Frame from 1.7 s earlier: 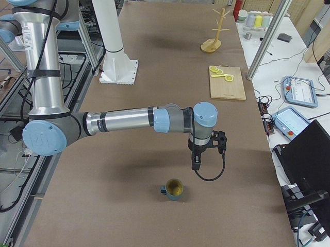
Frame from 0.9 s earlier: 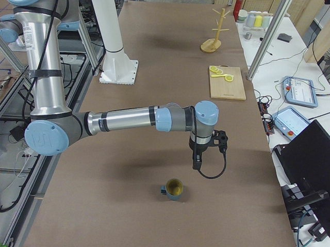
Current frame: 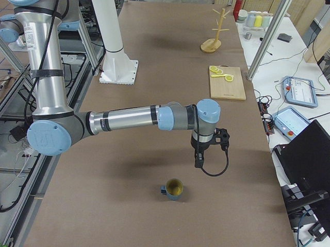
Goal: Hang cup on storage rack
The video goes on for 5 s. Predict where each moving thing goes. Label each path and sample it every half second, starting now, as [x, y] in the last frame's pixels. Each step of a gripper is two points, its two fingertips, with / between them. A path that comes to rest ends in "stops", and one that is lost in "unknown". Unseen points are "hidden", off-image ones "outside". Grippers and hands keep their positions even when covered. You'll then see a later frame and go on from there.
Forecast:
blue cup with yellow inside: [174, 190] [174, 190] [174, 190] hidden hidden hidden [174, 190] [180, 178] [189, 158] [196, 114] [192, 79]
robot's right gripper: [196, 148]/[197, 165] [196, 149]/[197, 167] [188, 163]/[190, 182] [174, 178]/[176, 198] [174, 189]/[176, 209] [179, 188]/[181, 208] [178, 187]/[179, 206] [180, 189]/[181, 198] [195, 167]/[195, 168] [203, 115]/[203, 116] [194, 78]/[194, 79]

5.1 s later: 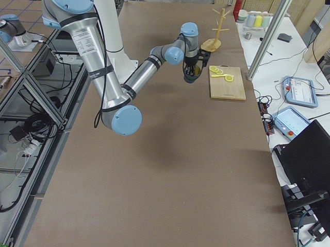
blue cup with yellow inside: [192, 74] [184, 68] [184, 69] [183, 69] [182, 70] [181, 70] stops
robot's left gripper: outside outside outside outside outside outside outside [192, 11]/[190, 14] [185, 25]/[182, 28] [182, 42]/[177, 45] [181, 50]/[175, 52]
robot's right gripper: [192, 75]/[192, 76] [183, 68]/[183, 69] [183, 66]/[183, 66] [183, 65]/[183, 66] [181, 69]/[181, 69] [179, 67]/[179, 68] [181, 60]/[180, 67] [191, 59]/[188, 69] [197, 69]/[195, 80] [199, 78]/[197, 89] [199, 81]/[197, 91]

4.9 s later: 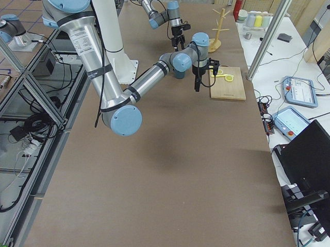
blue cup with yellow inside: [179, 71] [179, 71] [179, 71] [179, 71] [179, 71] [179, 71] [179, 70] [182, 66] [193, 55] [204, 44] [213, 36]
robot's left gripper: [182, 49]/[176, 51] [177, 54]/[170, 57] [172, 60]/[165, 63] [173, 63]/[166, 66] [175, 63]/[169, 67] [178, 63]/[172, 66] [176, 64]/[172, 66] [174, 64]/[172, 65] [182, 54]/[180, 54] [200, 38]/[199, 38] [208, 31]/[208, 32]

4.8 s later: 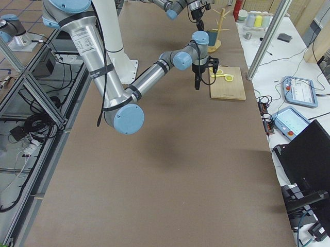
blue cup with yellow inside: [211, 38] [215, 33] [219, 29] [223, 25] [225, 22] [227, 19] [228, 16] [227, 17] [226, 18] [224, 19] [223, 20]
robot's left gripper: [205, 34]/[205, 34] [211, 28]/[211, 28] [213, 27]/[215, 26] [216, 23]/[217, 22] [218, 20]/[220, 18] [221, 16]/[223, 13] [222, 13]/[224, 10] [222, 13]/[223, 10] [221, 14]/[222, 12] [219, 16]/[220, 13] [217, 16]/[219, 14]
robot's right gripper: [198, 78]/[197, 89] [198, 76]/[197, 87] [198, 75]/[197, 86] [198, 75]/[197, 85] [198, 74]/[197, 85] [198, 73]/[197, 84] stops

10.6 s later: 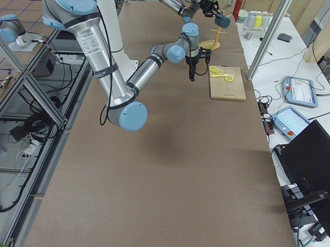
robot's left gripper: [218, 16]/[220, 14] [217, 17]/[220, 14] [217, 17]/[220, 14] [215, 19]/[222, 12] [215, 18]/[223, 9] [216, 11]/[225, 2] outside outside outside outside outside
robot's right gripper: [194, 70]/[192, 80] [194, 70]/[192, 80] [194, 70]/[192, 80] [194, 70]/[192, 80] [194, 70]/[192, 80] [193, 70]/[192, 80] [193, 70]/[192, 80] [193, 69]/[191, 80] [193, 70]/[192, 81] [195, 72]/[193, 83] [197, 76]/[194, 87]

